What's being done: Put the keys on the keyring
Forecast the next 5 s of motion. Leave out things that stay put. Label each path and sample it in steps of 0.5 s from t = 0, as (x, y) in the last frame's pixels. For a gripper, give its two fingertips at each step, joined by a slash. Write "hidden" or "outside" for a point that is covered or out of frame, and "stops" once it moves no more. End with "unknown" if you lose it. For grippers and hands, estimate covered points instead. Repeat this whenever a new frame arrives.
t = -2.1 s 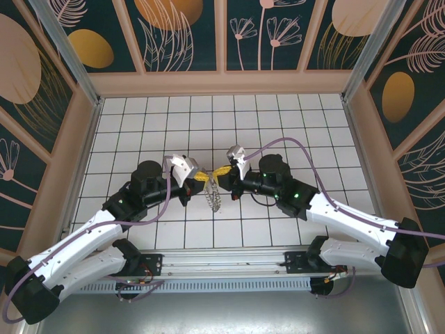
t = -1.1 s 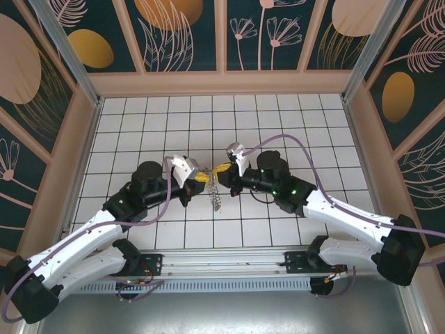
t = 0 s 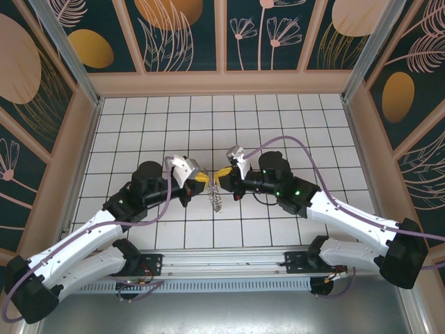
large metal keyring with small rings: (213, 191) (213, 191) (212, 190) (212, 190) (212, 190) (212, 189) (211, 189) (211, 189) (212, 189) (214, 193) (217, 199)
key with blue tag: (215, 180) (213, 181) (213, 180) (213, 180) (213, 180) (212, 180) (212, 180) (213, 180) (213, 182) (214, 186) (216, 191)
robot's right gripper: (215, 176)/(216, 176) (215, 177)/(215, 177) (214, 176)/(214, 176) (215, 175)/(215, 175) (215, 175)/(215, 175) (214, 174)/(214, 174) (215, 174)/(215, 174) (215, 174)/(215, 174) (219, 174)/(222, 171) (227, 181)/(231, 169) (225, 189)/(226, 175)

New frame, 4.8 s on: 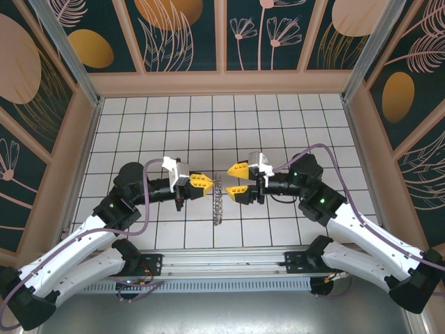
large metal keyring with small rings: (218, 200) (216, 199) (219, 196) (213, 195) (214, 193) (219, 190) (215, 194) (215, 197) stops
robot's right gripper: (226, 189)/(228, 174) (219, 190)/(219, 180) (217, 192)/(217, 182) (217, 185)/(217, 185) (217, 179)/(218, 178) (219, 183)/(219, 182) (219, 189)/(219, 188) (220, 190)/(220, 189) (220, 190)/(220, 190) (220, 189)/(221, 189) (222, 189)/(223, 186)

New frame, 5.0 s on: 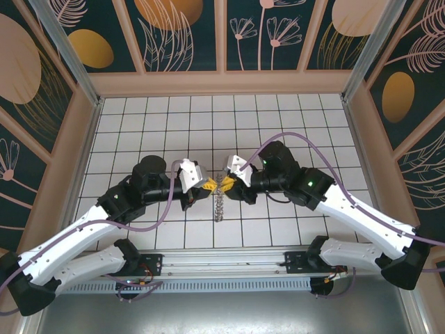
robot's right gripper: (222, 189)/(223, 185) (224, 185)/(224, 185) (222, 184)/(222, 183) (225, 181)/(229, 171) (225, 183)/(228, 173) (222, 187)/(224, 180) (222, 184)/(222, 184) (220, 185)/(220, 185) (222, 192)/(224, 182) (224, 191)/(226, 178) (220, 188)/(221, 181)

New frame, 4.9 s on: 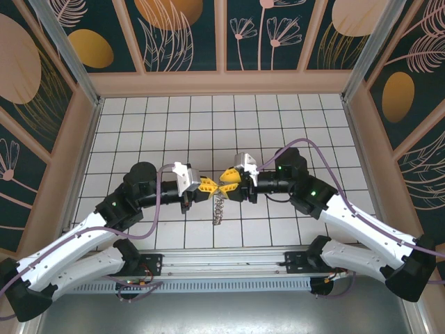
robot's right gripper: (220, 188)/(221, 179) (220, 187)/(220, 186) (221, 187)/(221, 187) (220, 193)/(220, 189) (223, 193)/(224, 184) (222, 190)/(223, 184) (222, 188)/(222, 187) (223, 188)/(223, 187) (223, 193)/(224, 184) (223, 193)/(224, 183) (222, 192)/(224, 179)

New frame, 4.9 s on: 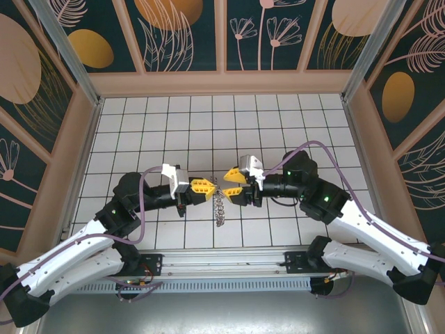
robot's left gripper: (215, 187)/(215, 187) (215, 188)/(215, 188) (214, 189)/(214, 189) (215, 188)/(215, 188) (213, 176)/(216, 184) (217, 179)/(219, 188) (221, 185)/(222, 192) (222, 186)/(223, 191) (222, 190)/(222, 190) (221, 186)/(221, 187) (221, 185)/(221, 185)
robot's right gripper: (223, 191)/(225, 179) (217, 193)/(218, 182) (216, 191)/(217, 187) (218, 189)/(218, 188) (222, 187)/(223, 186) (223, 192)/(223, 191) (223, 192)/(223, 192) (224, 193)/(224, 192) (224, 193)/(224, 191) stops

